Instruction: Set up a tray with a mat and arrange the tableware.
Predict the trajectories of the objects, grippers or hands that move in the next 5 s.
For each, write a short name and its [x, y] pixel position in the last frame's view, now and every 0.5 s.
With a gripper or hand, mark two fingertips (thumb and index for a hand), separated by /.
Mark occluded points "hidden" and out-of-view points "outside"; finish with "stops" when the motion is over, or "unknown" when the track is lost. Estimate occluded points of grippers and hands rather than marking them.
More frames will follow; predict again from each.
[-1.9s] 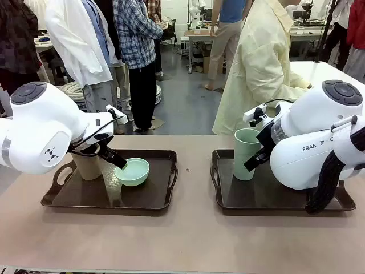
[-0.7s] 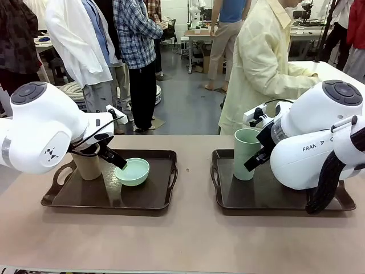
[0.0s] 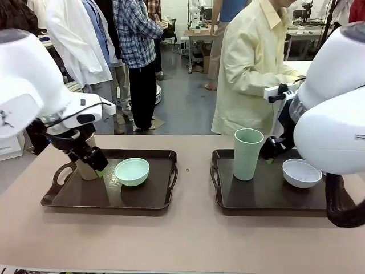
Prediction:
light blue cloth mat: hidden [281, 93] [248, 100] [213, 101] [180, 97] [152, 95] [140, 103] [128, 111] [119, 117] [118, 117] [125, 117]
hand on the left: [304, 80]/[307, 84] [273, 92]/[276, 96] [230, 91]/[234, 97] [201, 88]/[200, 94] [172, 84]/[170, 89] [145, 82]/[142, 87] [129, 90]/[126, 96] [113, 98]/[110, 104] [100, 105]/[97, 111] [99, 106]/[96, 112] [105, 106]/[103, 112]
hand on the right: [303, 77]/[307, 79] [282, 83]/[287, 86] [258, 90]/[262, 96] [231, 97]/[230, 103] [196, 95]/[194, 100] [166, 94]/[164, 99] [156, 100]/[156, 106] [147, 107]/[148, 113] [140, 111]/[142, 116] [139, 109]/[141, 116] [147, 108]/[148, 115]
robot's left gripper: [100, 173]/[76, 160] [87, 151]/[62, 153] [60, 125]/[49, 142] [37, 135]/[30, 157] [39, 139]/[31, 160] stops
robot's right gripper: [301, 153]/[270, 162] [331, 162]/[298, 163] outside/[363, 141] outside outside outside stops

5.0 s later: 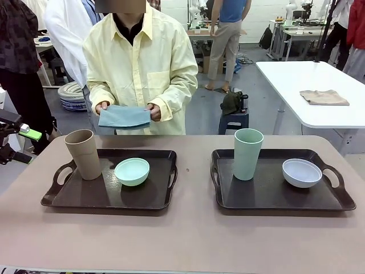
light blue cloth mat: [125, 117] [128, 112] [131, 108] [131, 105] [131, 101] [141, 99] [152, 105] [149, 101] [148, 100] [147, 101] [143, 104]
hand on the left: [105, 106]/[103, 112] [110, 95]/[107, 101] [114, 88]/[111, 94] [115, 87]/[114, 92] [116, 86]/[116, 90] [127, 99]/[126, 108] [141, 78]/[144, 86] [133, 74]/[138, 84] [137, 74]/[140, 84] [133, 77]/[139, 86] [119, 80]/[126, 88]
hand on the right: [147, 108]/[148, 115] [149, 110]/[151, 117] [150, 108]/[152, 115] [149, 99]/[150, 104] [147, 90]/[148, 94] [146, 73]/[147, 78] [147, 79]/[148, 84] [144, 78]/[145, 83] [141, 76]/[144, 83] [142, 81]/[145, 87] outside
robot's left gripper: [39, 139]/[30, 161] [39, 139]/[30, 160] [18, 137]/[2, 146] [2, 108]/outside [1, 100]/outside outside [14, 102]/[5, 93] [39, 115]/[43, 101] [46, 128]/[62, 112] [52, 124]/[67, 109] [43, 134]/[61, 120]
robot's right gripper: outside outside outside [296, 100]/[271, 109] [246, 122]/[223, 132] [244, 123]/[219, 131] [235, 130]/[210, 136] [184, 138]/[159, 141] [167, 138]/[142, 137] [168, 137]/[143, 138] [169, 142]/[145, 144]

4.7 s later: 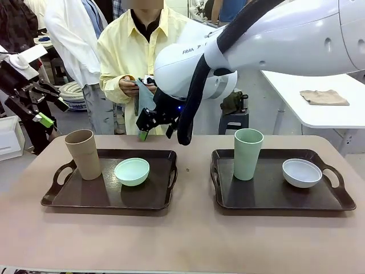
tall brown cup: [84, 155] [84, 155] [84, 155] [84, 155] [84, 154] [86, 154] [87, 154] [87, 154] [89, 153] [91, 152] [97, 152]
light blue cloth mat: [147, 102] [140, 105] [133, 106] [128, 98] [133, 97] [136, 91] [139, 86] [139, 83] [139, 86] [138, 90] [139, 91]
hand on the left: [131, 79]/[139, 86] [112, 80]/[118, 89] [100, 78]/[104, 88] [117, 64]/[118, 71] [137, 69]/[135, 76] [132, 74]/[133, 80] [128, 70]/[130, 76] [123, 58]/[126, 64] [128, 61]/[129, 67] [133, 65]/[132, 70] [131, 67]/[132, 73]
hand on the right: [143, 83]/[145, 88] outside outside outside [133, 76]/[135, 82] [139, 66]/[141, 71] outside outside outside [139, 66]/[141, 70] [141, 66]/[143, 71]
robot's left gripper: [51, 125]/[66, 110] [34, 141]/[54, 127] [47, 145]/[64, 131] [56, 147]/[71, 135] [67, 152]/[80, 141] [69, 153]/[82, 142] [69, 154]/[82, 142] [73, 159]/[87, 147] [79, 160]/[92, 148] [85, 162]/[97, 149] [101, 160]/[104, 157]
robot's right gripper: [167, 137]/[143, 138] [168, 148]/[143, 152] [163, 155]/[138, 158] [163, 162]/[139, 165] [164, 166]/[140, 169] [162, 164]/[138, 166] [164, 167]/[139, 169] [162, 168]/[138, 169] [160, 169]/[136, 171] [153, 172]/[137, 173] [147, 172]/[143, 173]

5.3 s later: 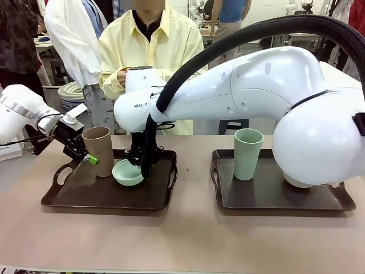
tall brown cup: [99, 151] [99, 151] [80, 134] [62, 117] [51, 106] stops
mint green bowl: [129, 172] [128, 170] [126, 155] [124, 141] [123, 132] stops
light blue cloth mat: [140, 92] [140, 94] [141, 89] [142, 83] [138, 91] [125, 117] [112, 144] [108, 160] [109, 170] [110, 179] [111, 184]
hand on the left: [129, 70]/[131, 75] [127, 74]/[129, 80] [111, 59]/[114, 67] [94, 44]/[99, 53] [76, 50]/[82, 60] [58, 87]/[62, 97] [39, 124]/[43, 134] [43, 140]/[44, 148] [61, 141]/[58, 147] [80, 143]/[73, 146] [95, 135]/[91, 138]
hand on the right: outside outside outside outside outside outside [173, 155]/[169, 161] [174, 154]/[172, 160] [177, 152]/[177, 157] [180, 149]/[182, 155] [186, 138]/[189, 142]
robot's left gripper: [97, 161]/[106, 153] [102, 158]/[103, 157] [81, 148]/[93, 136] [59, 133]/[74, 118] [45, 120]/[62, 104] [49, 122]/[65, 106] stops
robot's right gripper: [148, 172]/[143, 173] [145, 170]/[144, 170] [146, 162]/[145, 162] [147, 143]/[145, 143] [151, 130]/[149, 130] [148, 133]/[146, 133] stops

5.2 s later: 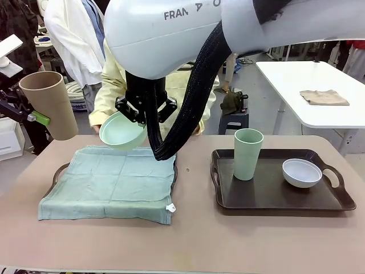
tall brown cup: [50, 105] [50, 105] [57, 118] [64, 132] [72, 143] [84, 146] [89, 151] [90, 155] [88, 157] [86, 159] [85, 160]
mint green bowl: [124, 131] [124, 131] [126, 142] [129, 154] [132, 164] [134, 169] [139, 173] [141, 175] stops
robot's left gripper: [49, 122]/[65, 106] [49, 122]/[65, 106] [50, 126]/[66, 110] [59, 146]/[74, 131] [69, 156]/[80, 142] [84, 158]/[93, 144] [86, 163]/[95, 150] [87, 167]/[97, 154] [86, 169]/[97, 154] [74, 173]/[88, 159] [50, 158]/[64, 144]
robot's right gripper: [148, 133]/[146, 133] [148, 133]/[146, 133] [150, 136]/[148, 136] [152, 149]/[151, 149] [151, 168]/[149, 168] [152, 172]/[151, 172] [156, 175]/[155, 175] [158, 179]/[157, 179] [164, 178]/[150, 176] [178, 167]/[154, 164] [195, 161]/[165, 160]

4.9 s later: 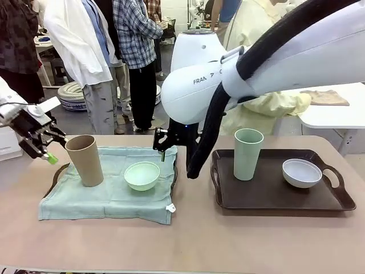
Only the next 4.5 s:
beige cloth mat: [324, 98] [324, 98] [324, 98] [324, 98] [325, 92] [316, 92] [303, 96] [274, 102] [254, 107] [262, 115]
hand on the left: outside outside [333, 100]/[338, 102] [339, 100]/[344, 103] [335, 90]/[339, 97] [315, 88]/[317, 94] [293, 90]/[295, 95] [250, 101]/[252, 105] [234, 102]/[237, 107] [238, 104]/[241, 110]
hand on the right: outside outside outside outside [317, 75]/[320, 78] [311, 78]/[315, 81] [302, 83]/[307, 87] [273, 88]/[278, 92] [266, 93]/[272, 99] [278, 102]/[283, 109]
robot's left gripper: [55, 163]/[70, 150] [41, 144]/[51, 131] [56, 134]/[49, 122] [67, 133]/[54, 123] [65, 133]/[53, 123] [66, 133]/[53, 123] [72, 138]/[56, 131] [89, 123]/[68, 123] [86, 103]/[74, 117] [62, 92]/[58, 115]
robot's right gripper: [192, 161]/[164, 160] [203, 156]/[170, 157] [221, 136]/[184, 138] [225, 125]/[188, 127] [224, 125]/[187, 128] [224, 125]/[187, 128] [231, 124]/[194, 125] [287, 140]/[249, 133] [352, 140]/[314, 122] outside

